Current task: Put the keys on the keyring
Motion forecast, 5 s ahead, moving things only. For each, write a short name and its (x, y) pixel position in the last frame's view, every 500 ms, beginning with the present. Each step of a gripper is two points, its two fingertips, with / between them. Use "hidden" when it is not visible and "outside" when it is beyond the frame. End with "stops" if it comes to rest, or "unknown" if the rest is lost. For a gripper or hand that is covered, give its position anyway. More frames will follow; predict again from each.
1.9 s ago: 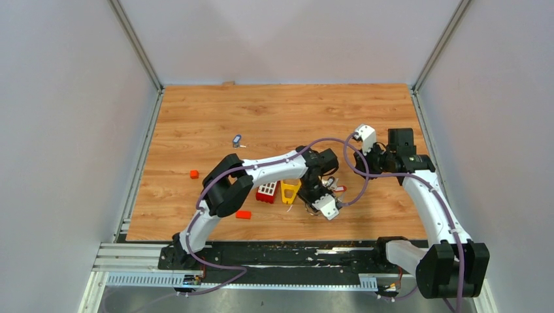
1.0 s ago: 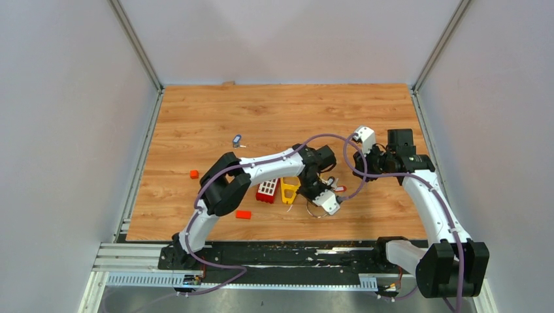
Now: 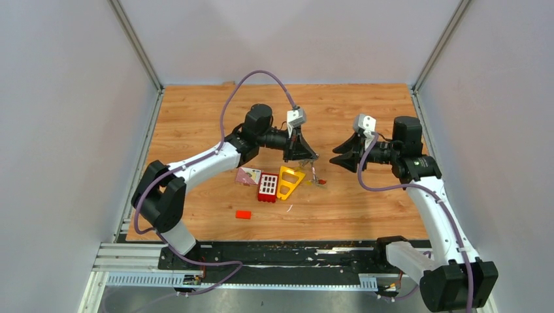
metal keyring with keys: (314, 172) (309, 176) (310, 177) (309, 177) (307, 177) (309, 178) (308, 184) (307, 193) (307, 196) stops
robot's left gripper: (317, 157)/(317, 157) (317, 157)/(317, 157) (316, 159)/(316, 159) (315, 159)/(315, 159) (314, 161)/(314, 161) (314, 162)/(314, 162) (313, 167)/(313, 167) (315, 181)/(315, 181) stops
robot's right gripper: (330, 159)/(332, 151) (316, 162)/(317, 155) (316, 161)/(317, 156) (315, 160)/(315, 159) (315, 160)/(315, 159) (314, 161)/(314, 161) (313, 166)/(314, 161) (312, 169)/(313, 163) (317, 180)/(316, 169) (314, 185)/(313, 175) (312, 182)/(312, 181)

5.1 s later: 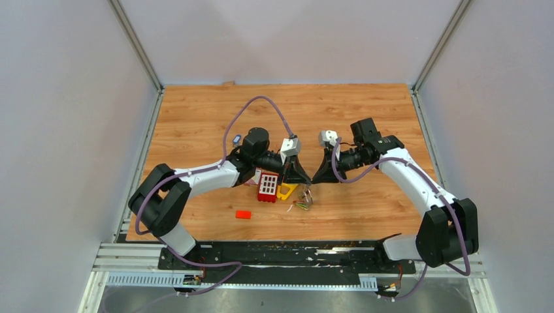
robot's right gripper: (312, 181)/(312, 180) (313, 179)/(313, 178) (313, 180)/(313, 179) (313, 182)/(313, 181) (314, 183)/(313, 182) (314, 183)/(314, 182) (316, 176)/(318, 162) (310, 172)/(313, 162) (309, 170)/(310, 165) (308, 168)/(308, 167) (315, 163)/(316, 161)

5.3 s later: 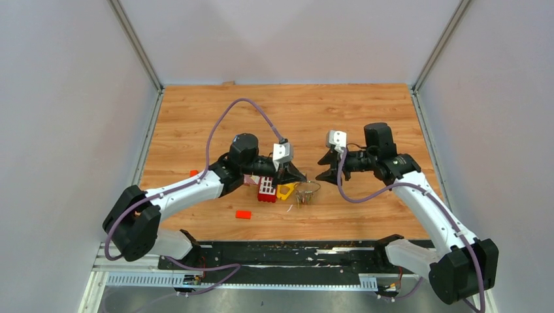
metal keyring with keys: (306, 191) (301, 202) (300, 204) (299, 202) (299, 201) (299, 196) (299, 197) (299, 202) (302, 202) (305, 198) (307, 195)
robot's left gripper: (307, 180)/(307, 180) (303, 188)/(303, 188) (303, 188)/(303, 188) (303, 186)/(303, 186) (301, 178)/(299, 187) (303, 176)/(299, 194) (307, 182)/(304, 192) (306, 188)/(306, 188) stops
robot's right gripper: (316, 177)/(317, 164) (311, 189)/(310, 171) (302, 194)/(300, 180) (301, 189)/(300, 188) (302, 186)/(302, 185) (302, 184)/(302, 183) (302, 184)/(301, 183) (302, 185)/(302, 184) (302, 187)/(302, 182) (301, 187)/(300, 180) (300, 185)/(300, 175)

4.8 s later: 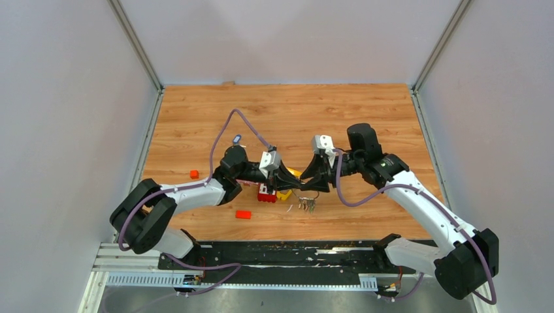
robot's right gripper: (300, 187)/(299, 177) (300, 182)/(300, 178) (305, 182)/(305, 176) (307, 180)/(307, 179) (309, 177)/(309, 176) (309, 179)/(309, 176) (308, 183)/(308, 170) (309, 183)/(309, 169) (306, 183)/(306, 171) (307, 191)/(305, 178) (310, 195)/(308, 184)

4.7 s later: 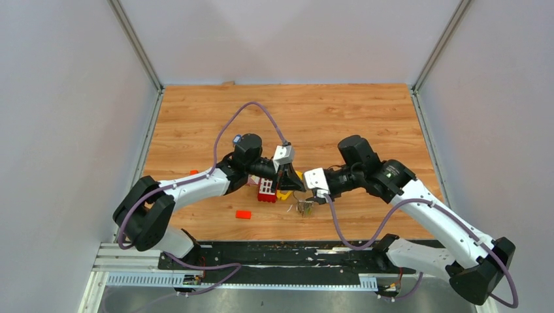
metal keyring with keys: (303, 201) (304, 198) (306, 187) (304, 182) (304, 180) stops
robot's left gripper: (307, 190)/(307, 190) (305, 190)/(305, 190) (303, 173)/(303, 173) (302, 168)/(302, 168) stops
robot's right gripper: (306, 198)/(303, 187) (316, 189)/(315, 178) (318, 188)/(318, 175) (314, 188)/(314, 176) (313, 185)/(313, 178) (313, 182)/(313, 180) (316, 183)/(316, 181) (315, 188)/(314, 176) (313, 184)/(313, 180) (317, 183)/(317, 178) (320, 175)/(320, 170)

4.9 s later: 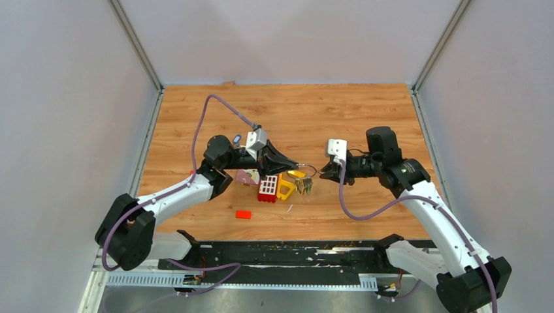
metal keyring with keys: (302, 177) (301, 181) (301, 184) (302, 187) (303, 189) (301, 187) (304, 183) (302, 183) (298, 186) stops
robot's left gripper: (299, 166)/(299, 166) (299, 169)/(299, 169) (299, 171)/(299, 171) (301, 175)/(301, 175) (307, 170)/(306, 175) (305, 168)/(301, 183) (300, 162)/(300, 175) (303, 166)/(303, 175) stops
robot's right gripper: (320, 176)/(320, 171) (317, 167)/(318, 164) (309, 166)/(309, 163) (312, 171)/(311, 169) (316, 176)/(315, 174) (314, 175)/(314, 173) (307, 172)/(307, 171) (305, 171)/(305, 169) (305, 170)/(306, 169) (308, 169)/(309, 163) (310, 178)/(311, 163)

